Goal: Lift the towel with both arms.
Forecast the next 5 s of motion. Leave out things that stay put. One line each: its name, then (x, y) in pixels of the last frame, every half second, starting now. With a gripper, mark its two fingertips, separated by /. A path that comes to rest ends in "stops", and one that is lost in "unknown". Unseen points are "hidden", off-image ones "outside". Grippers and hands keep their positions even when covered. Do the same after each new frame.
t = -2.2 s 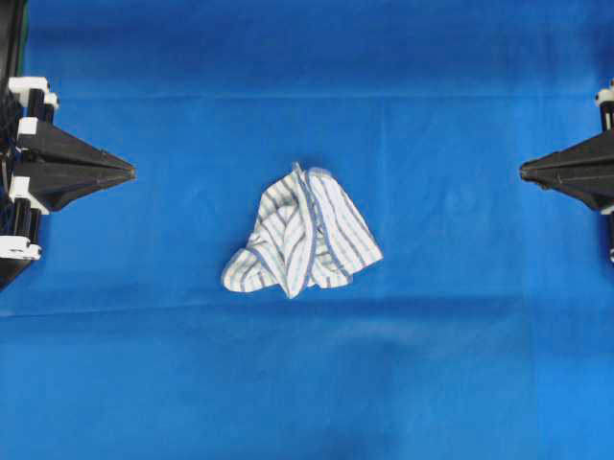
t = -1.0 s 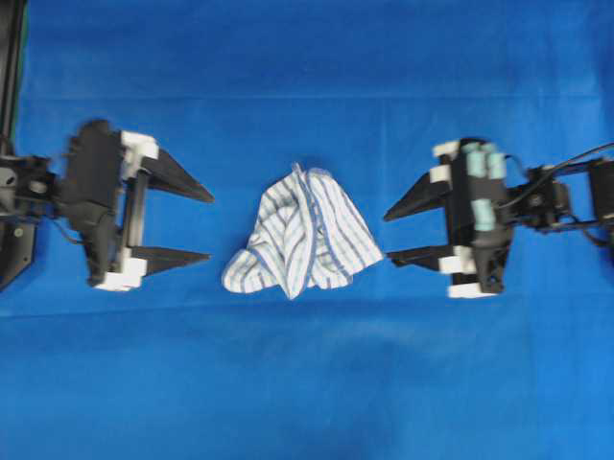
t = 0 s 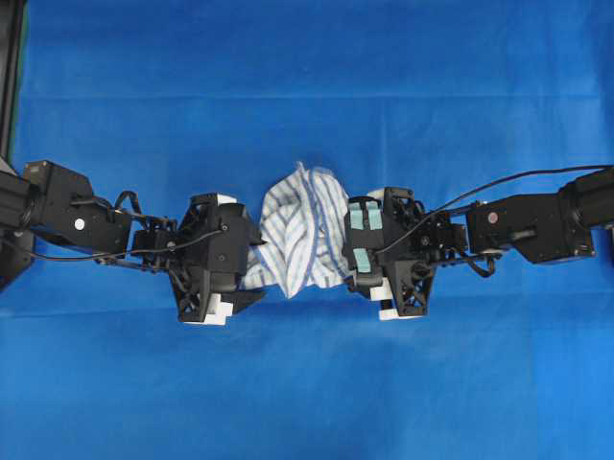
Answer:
blue and white striped towel: (302, 234) (302, 233) (310, 210) (318, 187) (308, 196) (298, 204) (298, 220) (301, 233) stops
robot's left gripper: (265, 248)/(257, 305) (258, 265)/(257, 271) (276, 231)/(276, 238) (281, 184)/(281, 193) (273, 153)/(272, 164) (277, 110)/(266, 210) (267, 159)/(256, 245) (269, 231)/(258, 298) (271, 253)/(260, 312) (276, 255)/(265, 313) (273, 278)/(271, 289)
robot's right gripper: (348, 294)/(343, 241) (348, 276)/(346, 256) (353, 262)/(351, 239) (384, 200)/(382, 171) (414, 170)/(412, 136) (407, 207)/(400, 106) (395, 227)/(391, 141) (368, 271)/(365, 205) (355, 288)/(352, 229) (344, 291)/(341, 234) (340, 261)/(340, 242)

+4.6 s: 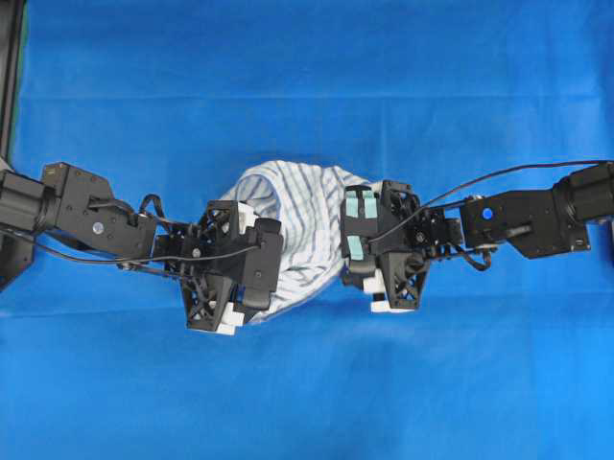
blue and white striped towel: (298, 233) (298, 229) (309, 218) (317, 191) (312, 162) (307, 134) (303, 203) (307, 253) stops
robot's left gripper: (276, 255)/(265, 312) (272, 278)/(270, 289) (284, 241)/(282, 255) (274, 169)/(272, 187) (261, 125)/(259, 146) (260, 100)/(252, 162) (230, 81)/(216, 194) (253, 190)/(239, 269) (265, 267)/(245, 333) (266, 284)/(247, 342) (270, 289)/(254, 342)
robot's right gripper: (343, 287)/(341, 234) (340, 261)/(340, 242) (344, 233)/(344, 210) (371, 170)/(372, 139) (404, 135)/(404, 97) (404, 140)/(403, 101) (391, 176)/(391, 66) (381, 236)/(382, 155) (381, 287)/(379, 222) (371, 303)/(368, 245) (368, 306)/(366, 251)

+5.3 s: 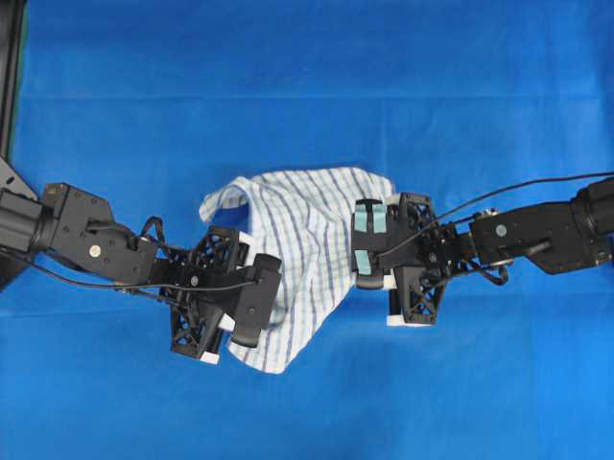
blue and white striped towel: (305, 253) (311, 238) (316, 203) (305, 141) (299, 123) (304, 189) (301, 221) stops
robot's left gripper: (257, 305)/(255, 311) (259, 259)/(258, 264) (227, 160)/(226, 167) (162, 46)/(162, 56) (137, 31)/(137, 42) outside/(153, 114) (199, 104)/(196, 194) (226, 186)/(219, 258) (237, 208)/(231, 271) (237, 215)/(232, 273) (235, 239)/(235, 244)
robot's right gripper: (367, 285)/(366, 264) (367, 257)/(367, 233) (387, 174)/(389, 141) (433, 95)/(436, 50) (440, 90)/(444, 43) (425, 110)/outside (401, 184)/(413, 98) (381, 244)/(387, 177) (374, 259)/(378, 201) (374, 259)/(377, 207) (374, 231)/(375, 215)

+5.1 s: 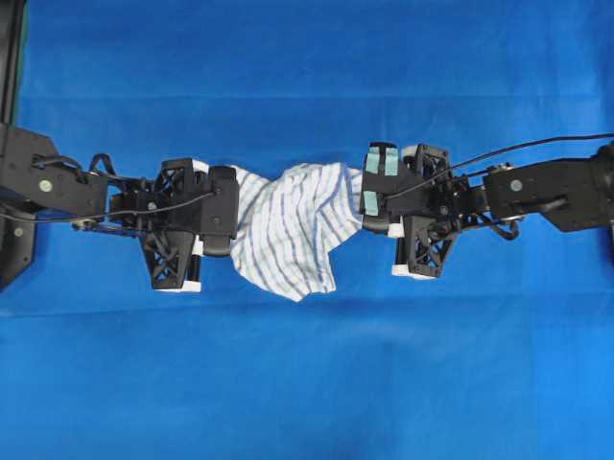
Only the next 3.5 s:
blue and white striped towel: (300, 222) (301, 207) (299, 161) (296, 107) (299, 103) (298, 148) (297, 195) (296, 224)
robot's left gripper: (236, 238)/(236, 243) (232, 203)/(231, 209) (187, 126)/(187, 134) (150, 72)/(150, 82) (159, 75)/(159, 86) (146, 27)/(143, 142) (175, 85)/(172, 184) (204, 141)/(200, 225)
robot's right gripper: (373, 230)/(375, 214) (376, 185)/(380, 165) (405, 105)/(411, 78) (441, 58)/(449, 25) (442, 68)/(448, 34) (435, 101)/outside (414, 148)/(432, 54) (391, 199)/(403, 121)

